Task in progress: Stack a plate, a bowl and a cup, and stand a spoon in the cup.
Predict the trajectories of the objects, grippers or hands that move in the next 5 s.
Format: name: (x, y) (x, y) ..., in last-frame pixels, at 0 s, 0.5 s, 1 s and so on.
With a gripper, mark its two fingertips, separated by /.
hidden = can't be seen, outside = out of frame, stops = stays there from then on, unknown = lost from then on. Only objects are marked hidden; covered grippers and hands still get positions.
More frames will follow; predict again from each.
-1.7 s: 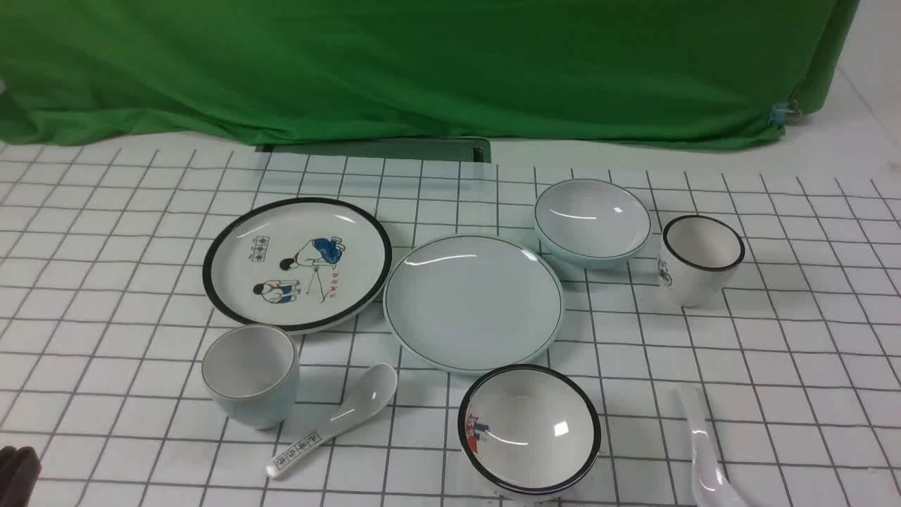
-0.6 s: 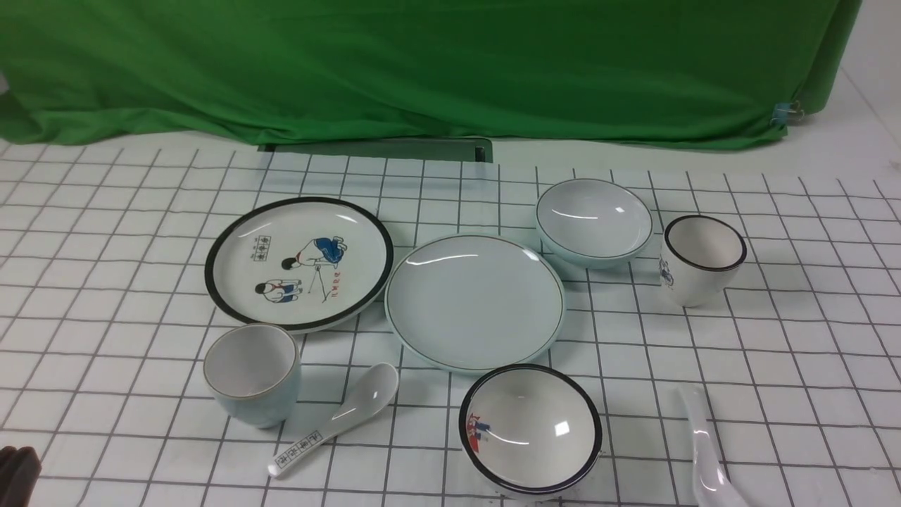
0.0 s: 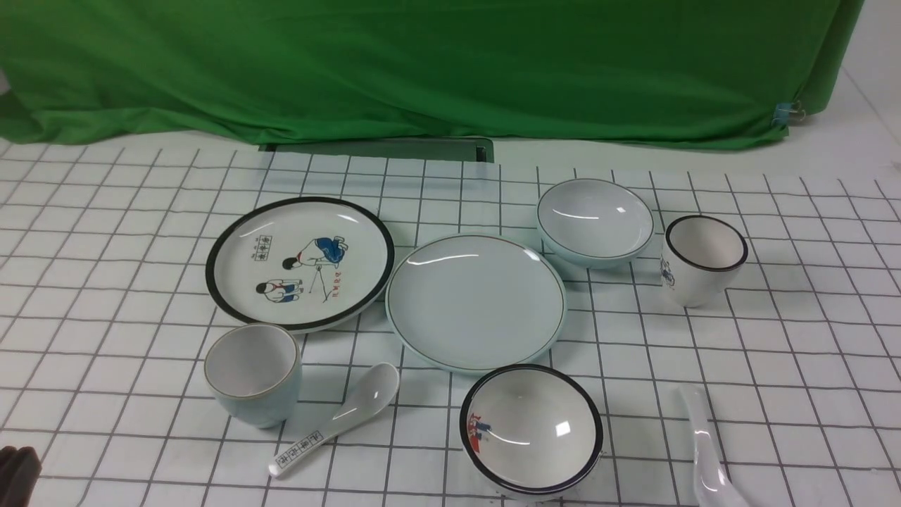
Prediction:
pale blue bowl: (594, 224) (594, 224) (594, 224) (594, 224) (594, 224) (594, 224) (594, 224) (593, 223) (586, 220) (523, 206) (469, 268)
robot's left gripper: (13, 462)/(18, 463) (11, 462)/(16, 462) outside outside (47, 322)/(51, 323) (223, 271)/(226, 274) (329, 238)/(332, 241) (339, 257)/(341, 259) (329, 266)/(331, 268) (262, 218)/(265, 221) (263, 219)/(266, 222)
robot's right gripper: outside outside outside outside (886, 259)/(888, 258) (751, 188)/(752, 187) (680, 157)/(696, 151) (624, 219)/(657, 209) (627, 203)/(633, 202) (565, 159)/(570, 157) (511, 248)/(516, 245)

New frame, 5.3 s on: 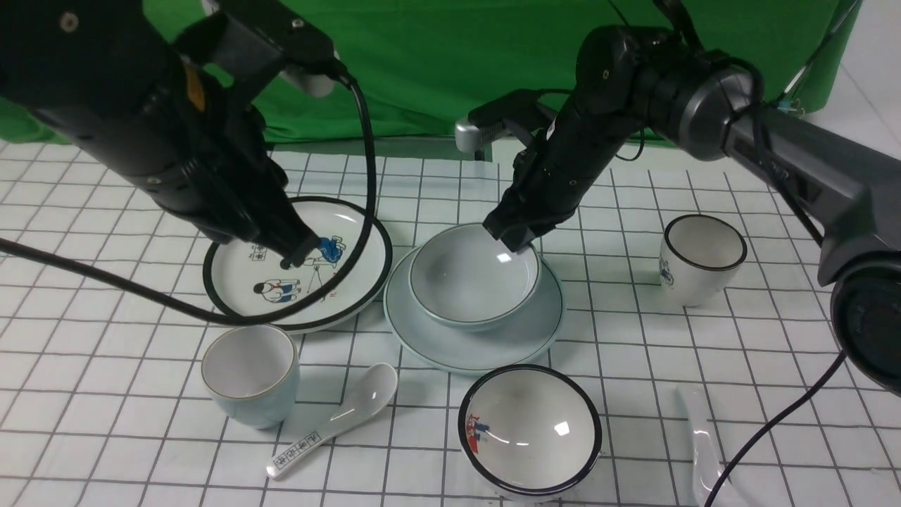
pale blue cup: (252, 375) (252, 375) (275, 376) (304, 361) (350, 278) (460, 248) (484, 249) stops
robot's left gripper: (264, 219)/(267, 221) (194, 230)/(233, 247) (232, 322)/(290, 349) (231, 337)/(274, 357) (271, 298)/(274, 300) (464, 220)/(466, 221) (459, 228)/(472, 235) (388, 25)/(448, 53) (252, 214)/(254, 215) (204, 406)/(204, 407) (218, 405)/(218, 405)
robot's right gripper: (507, 241)/(512, 238) (512, 237)/(546, 213) (560, 89)/(605, 60) (592, 179)/(633, 148) (624, 160)/(666, 123) (704, 64)/(759, 19) (695, 129)/(745, 85) (714, 128)/(770, 87) (765, 342)/(821, 304) (665, 402)/(718, 382) (656, 431)/(703, 415)

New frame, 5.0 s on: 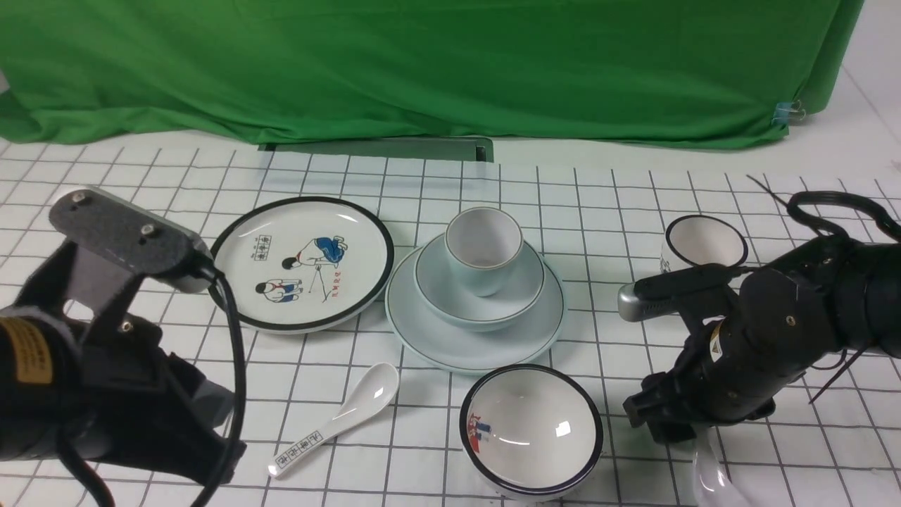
plain white spoon: (710, 455) (690, 351) (521, 118) (488, 177) (480, 211) (472, 221) stops
robot's left gripper: (218, 405)/(218, 405) (224, 392)/(224, 392) (230, 378)/(230, 379) (231, 375)/(232, 375) (228, 381)/(229, 381) (206, 398)/(207, 399) (41, 401)/(43, 402) outside stops
robot's right gripper: (656, 431)/(703, 415) (650, 319)/(666, 314) (507, 68)/(525, 64) (468, 139)/(484, 133) (470, 169)/(489, 161) (484, 138)/(507, 130) (691, 12)/(693, 11) outside outside outside outside

